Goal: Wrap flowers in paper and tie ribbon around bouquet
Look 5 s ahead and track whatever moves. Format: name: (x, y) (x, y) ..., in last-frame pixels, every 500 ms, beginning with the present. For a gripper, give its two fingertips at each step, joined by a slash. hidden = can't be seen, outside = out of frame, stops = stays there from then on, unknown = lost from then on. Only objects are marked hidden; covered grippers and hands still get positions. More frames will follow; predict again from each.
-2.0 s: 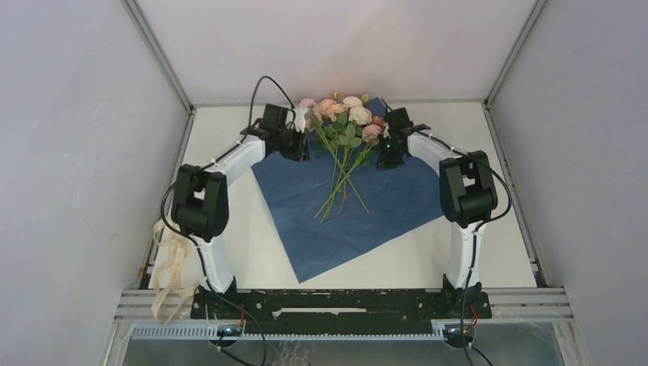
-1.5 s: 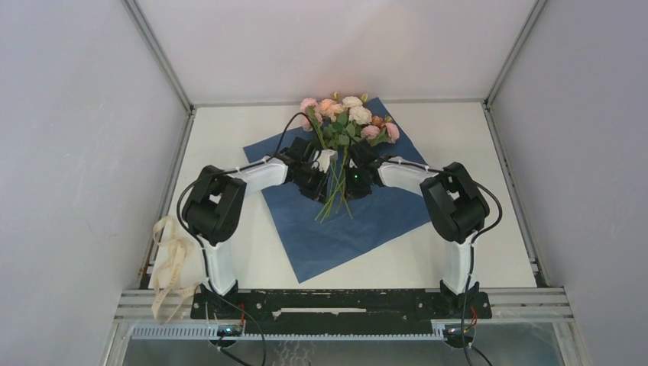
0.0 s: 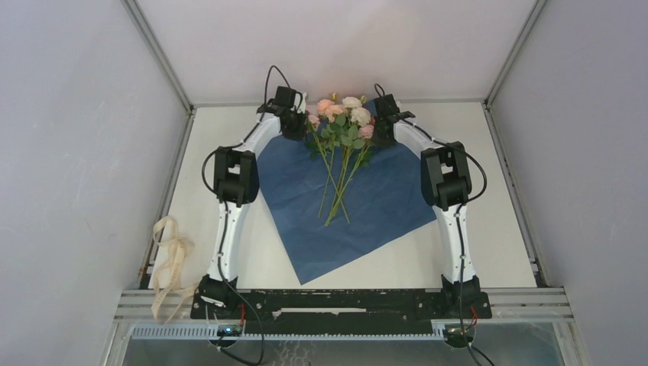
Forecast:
robot's left gripper: (301, 140)/(307, 141) (327, 140)/(334, 141) (306, 130)/(315, 133) (297, 200)/(301, 203) (318, 221)/(321, 224) (306, 210)/(312, 216) (260, 197)/(270, 206) (257, 198)/(267, 207) (260, 210)/(269, 220) stops
robot's right gripper: (377, 146)/(379, 146) (365, 142)/(367, 142) (375, 148)/(383, 148) (366, 202)/(373, 201) (343, 218)/(349, 217) (343, 217)/(352, 214) (309, 266)/(325, 248) (313, 261)/(314, 259) (308, 278)/(315, 265) (296, 281)/(309, 258) (304, 257)/(304, 257)

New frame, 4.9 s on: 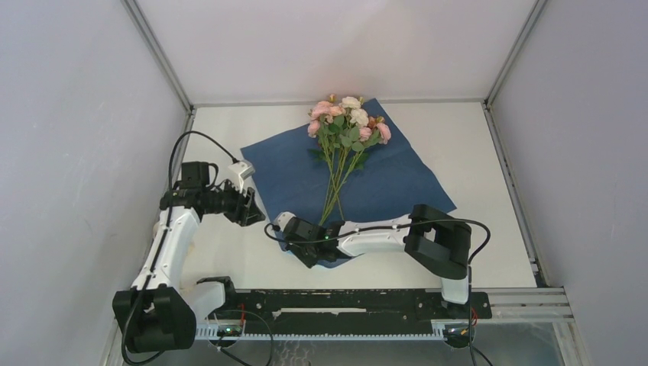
robot's left gripper: (255, 209)/(264, 217) (282, 222)/(284, 237) (300, 238)/(298, 257) (306, 251)/(306, 251) (308, 248)/(308, 248) (307, 240)/(307, 240) (310, 222)/(310, 222) (310, 219)/(310, 219) (307, 216)/(309, 218) (302, 204)/(303, 206) (316, 230)/(317, 231)
robot's right gripper: (305, 257)/(305, 257) (311, 260)/(311, 260) (319, 255)/(319, 255) (323, 250)/(323, 250) (327, 246)/(335, 239) (353, 213)/(362, 213) (359, 212)/(373, 209) (353, 235)/(363, 231) (363, 240)/(363, 240) stops

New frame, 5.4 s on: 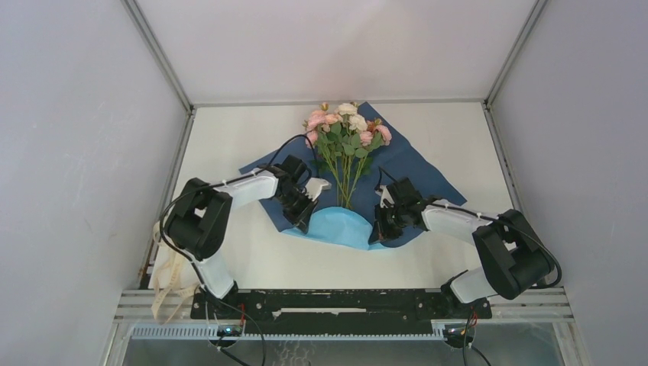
robot's left gripper: (306, 231)/(306, 232) (302, 222)/(307, 229) (322, 206)/(329, 216) (329, 218)/(329, 218) (324, 224)/(324, 224) (324, 226)/(324, 226) (335, 212)/(335, 212) (333, 215)/(333, 215) (332, 217)/(332, 217) (328, 216)/(331, 219) (335, 206)/(335, 206)
robot's right gripper: (370, 241)/(370, 241) (371, 238)/(371, 238) (370, 237)/(370, 237) (373, 230)/(380, 230) (353, 234)/(353, 234) (386, 251)/(386, 251) (359, 231)/(359, 231) (371, 237)/(371, 237) (379, 241)/(379, 241) (357, 238)/(357, 238) (358, 240)/(358, 240)

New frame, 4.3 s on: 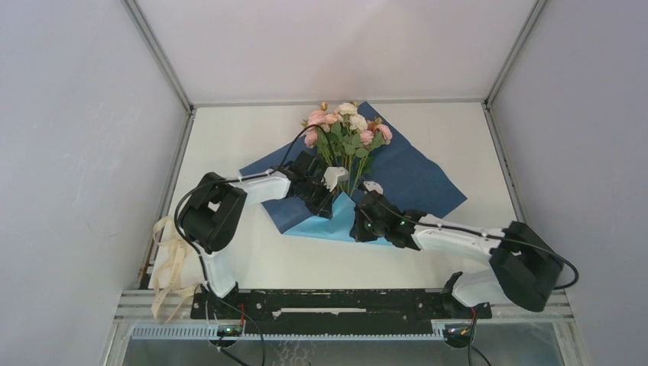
robot's left gripper: (332, 217)/(332, 217) (327, 202)/(330, 206) (342, 239)/(342, 239) (325, 239)/(325, 239) (302, 238)/(302, 238) (323, 214)/(323, 214) (344, 220)/(344, 220) (346, 218)/(347, 218) (341, 213)/(343, 214) (364, 213)/(366, 215) (362, 219)/(363, 220)
robot's right gripper: (352, 233)/(352, 233) (359, 240)/(359, 240) (358, 240)/(358, 240) (362, 241)/(362, 241) (363, 241)/(363, 241) (366, 241)/(366, 241) (377, 244)/(377, 244) (382, 239)/(399, 252) (390, 239)/(390, 239) (396, 239)/(396, 239) (390, 229)/(390, 229)

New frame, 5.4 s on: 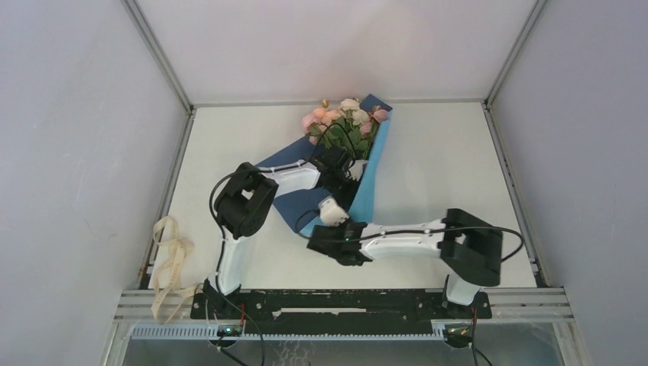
robot's left gripper: (359, 214)/(360, 215) (326, 171)/(331, 172) (332, 172)/(342, 180) (345, 178)/(345, 178) (322, 189)/(322, 189) (322, 194)/(322, 194) (319, 192)/(319, 192) (316, 197)/(316, 197) stops
robot's right gripper: (358, 231)/(358, 231) (349, 238)/(349, 238) (348, 238)/(348, 238) (348, 238)/(348, 238) (345, 252)/(352, 238) (328, 234)/(341, 219) (348, 234)/(355, 231) (357, 172)/(361, 173) (376, 133)/(378, 135) (378, 152)/(393, 163) (370, 179)/(370, 179)

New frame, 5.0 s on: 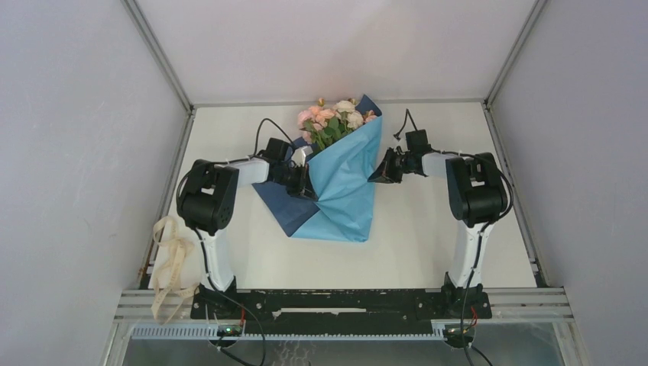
blue wrapping paper: (324, 176) (324, 176) (323, 176) (322, 176) (322, 176) (322, 176) (327, 175) (336, 172) (344, 173) (349, 181) (353, 187)
bunch of pink and white flowers: (336, 151) (336, 151) (336, 151) (336, 151) (336, 151) (336, 151) (338, 150) (341, 150) (344, 152) (346, 158) (347, 164)
robot's left gripper: (317, 199)/(317, 199) (316, 198)/(316, 198) (299, 182)/(304, 182) (270, 209)/(278, 201) (269, 213)/(278, 205) (279, 216)/(284, 211) (283, 210)/(283, 210) (341, 195)/(341, 195) (341, 205)/(341, 205) (352, 222)/(352, 222) (349, 230)/(349, 230)
robot's right gripper: (370, 179)/(370, 179) (347, 182)/(352, 181) (338, 216)/(338, 216) (336, 217)/(336, 217) (336, 217)/(336, 217) (336, 217)/(336, 217) (334, 217)/(334, 217) (332, 215)/(332, 215) (345, 200)/(345, 200) (369, 199)/(370, 199) (380, 173)/(391, 179)

